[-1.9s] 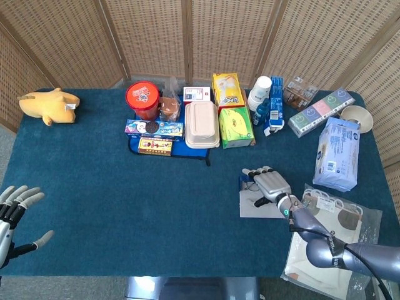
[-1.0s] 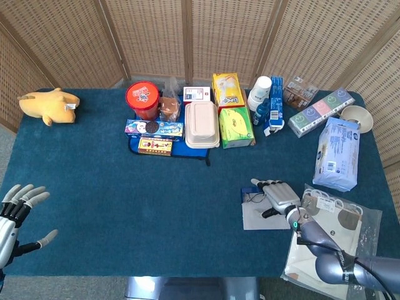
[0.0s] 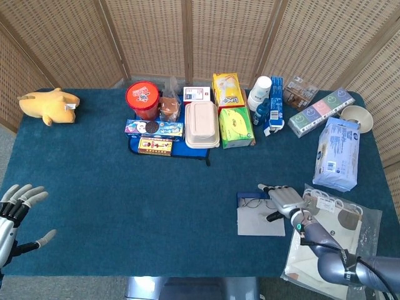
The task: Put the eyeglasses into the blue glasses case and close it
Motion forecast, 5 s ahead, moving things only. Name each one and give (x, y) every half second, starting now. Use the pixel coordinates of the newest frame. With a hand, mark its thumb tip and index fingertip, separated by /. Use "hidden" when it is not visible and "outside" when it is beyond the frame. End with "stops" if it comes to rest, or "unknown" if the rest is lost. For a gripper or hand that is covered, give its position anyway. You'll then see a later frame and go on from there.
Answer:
blue glasses case: (261, 214) (256, 222) (251, 232) (248, 241) (245, 245) (245, 250) (246, 253) (245, 257) stops
thin-framed eyeglasses: (260, 203) (256, 211) (251, 222) (247, 229) (245, 234) (244, 239) (245, 241) (245, 245) stops
left robot hand: (55, 231)/(47, 194) (54, 232)/(46, 194) (53, 232)/(44, 195) (51, 233)/(41, 196) (50, 234)/(40, 197) (48, 235)/(37, 198) (49, 234)/(39, 198) (49, 236)/(38, 199) (47, 238)/(36, 200) (46, 237)/(35, 200) (38, 230)/(24, 193)
right robot hand: (260, 214)/(259, 186) (255, 223)/(256, 194) (251, 234)/(249, 204) (248, 243)/(244, 212) (244, 246)/(238, 214) (238, 251)/(232, 219) (243, 253)/(238, 222) (244, 257)/(238, 225) (242, 260)/(237, 227) (242, 256)/(235, 221) (251, 259)/(242, 222)

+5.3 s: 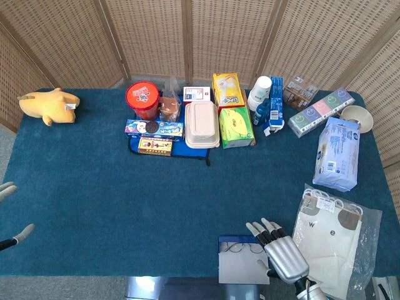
left robot hand: (33, 226)/(16, 187) (23, 221)/(0, 186) (21, 220)/(0, 186) (17, 221)/(0, 187) (10, 225)/(0, 190) (3, 229)/(0, 194) outside outside outside outside outside
right robot hand: (258, 261)/(248, 224) (273, 268)/(259, 231) (278, 277)/(266, 240) (279, 285)/(267, 247) (274, 291)/(262, 251) (268, 290)/(258, 252) (263, 289)/(255, 251) (259, 287)/(251, 248) (257, 286)/(248, 246) (255, 283)/(245, 244) (252, 279)/(246, 245)

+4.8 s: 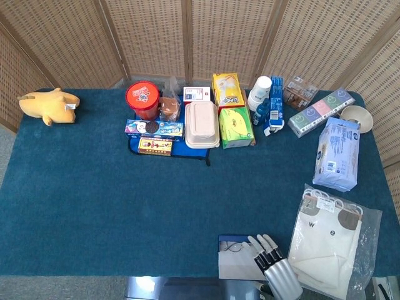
blue glasses case: (244, 257) (244, 254) (244, 254) (244, 255) (244, 254) (243, 252) (241, 246) (241, 239) (241, 234) (241, 230) (241, 229)
thin-framed eyeglasses: (244, 247) (244, 247) (244, 247) (244, 247) (244, 247) (243, 245) (242, 242) (242, 237) hidden hidden hidden
right robot hand: (253, 282)/(244, 243) (251, 275)/(250, 247) (252, 276)/(247, 244) (252, 276)/(248, 247) (250, 274)/(248, 247) (249, 273)/(248, 246) (247, 265)/(247, 241) (246, 255)/(246, 232) (246, 244)/(244, 228) (246, 233)/(243, 222) (248, 227)/(244, 214)

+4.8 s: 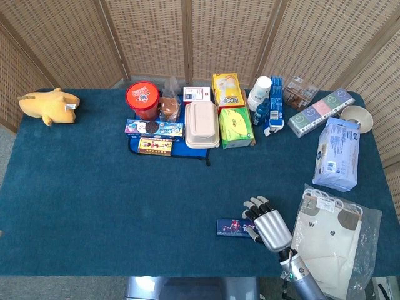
blue glasses case: (241, 229) (241, 229) (241, 229) (241, 229) (241, 228) (238, 219) (235, 203) (232, 195) stops
left robot hand: (1, 232)/(0, 197) (1, 232)/(0, 197) (2, 231)/(0, 196) (2, 230)/(0, 196) (3, 231)/(0, 196) (6, 230)/(0, 195) (9, 228)/(0, 193) (12, 226)/(0, 190) (14, 225)/(0, 189) (21, 226)/(4, 188) (33, 228)/(18, 189)
right robot hand: (248, 228)/(244, 216) (249, 224)/(243, 211) (246, 237)/(234, 209) (246, 241)/(232, 209) (245, 239)/(234, 215) (241, 231)/(232, 209) (239, 214)/(230, 192) (234, 205)/(227, 184) (233, 206)/(223, 173) (260, 205)/(255, 168) (307, 213)/(310, 182)

